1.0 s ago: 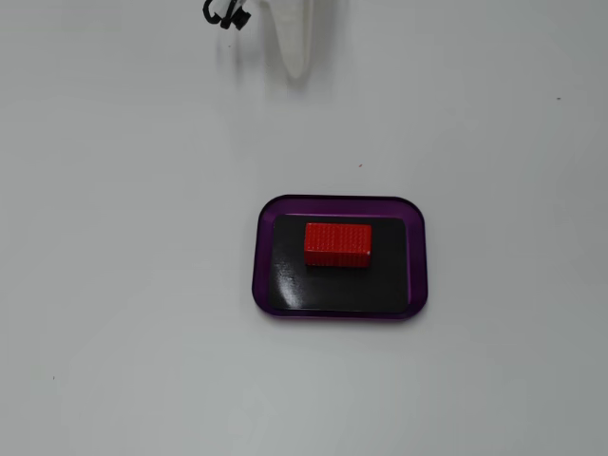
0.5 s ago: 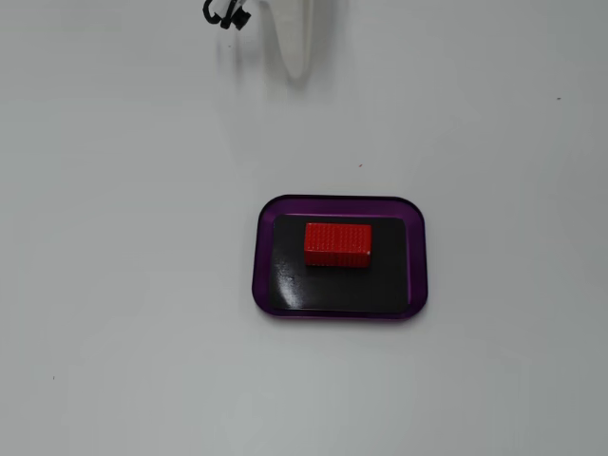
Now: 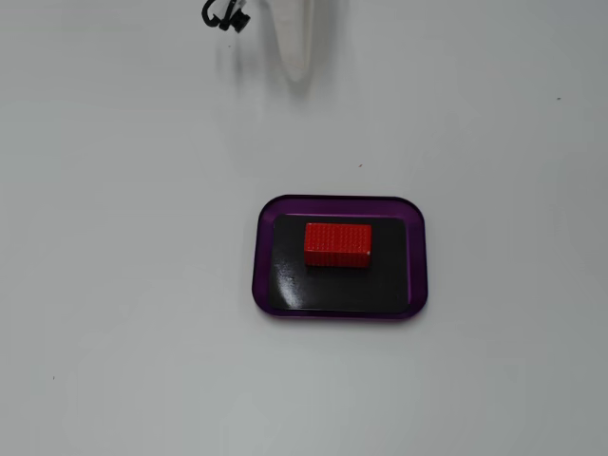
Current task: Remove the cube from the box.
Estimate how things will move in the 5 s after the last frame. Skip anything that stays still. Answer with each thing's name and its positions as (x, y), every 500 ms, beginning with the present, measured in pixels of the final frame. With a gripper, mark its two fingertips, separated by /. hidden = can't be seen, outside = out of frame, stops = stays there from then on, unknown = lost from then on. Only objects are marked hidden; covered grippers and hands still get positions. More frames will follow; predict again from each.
red block: (337, 245) (337, 245) (337, 245) (337, 245) (337, 245) (337, 245) (336, 226) (333, 177) (328, 94) (313, 65) (308, 72)
white robot gripper: (295, 80)/(297, 76) outside outside (329, 268)/(329, 205) (334, 270)/(333, 213) (342, 273)/(340, 226) (346, 254)/(343, 213) (344, 203)/(341, 163) (340, 120)/(337, 80) (323, 88)/(321, 53) (317, 94)/(315, 61)

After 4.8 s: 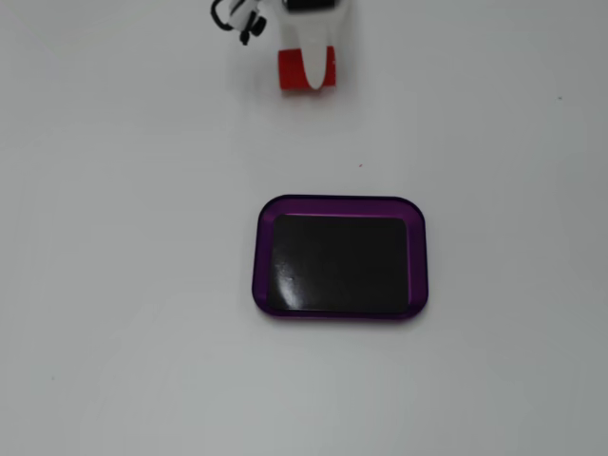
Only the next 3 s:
red block: (307, 68) (309, 78) (309, 90) (308, 101) stops
white robot gripper: (316, 88)/(314, 58) (318, 103)/(315, 66) outside outside outside outside (280, 75)/(285, 74)

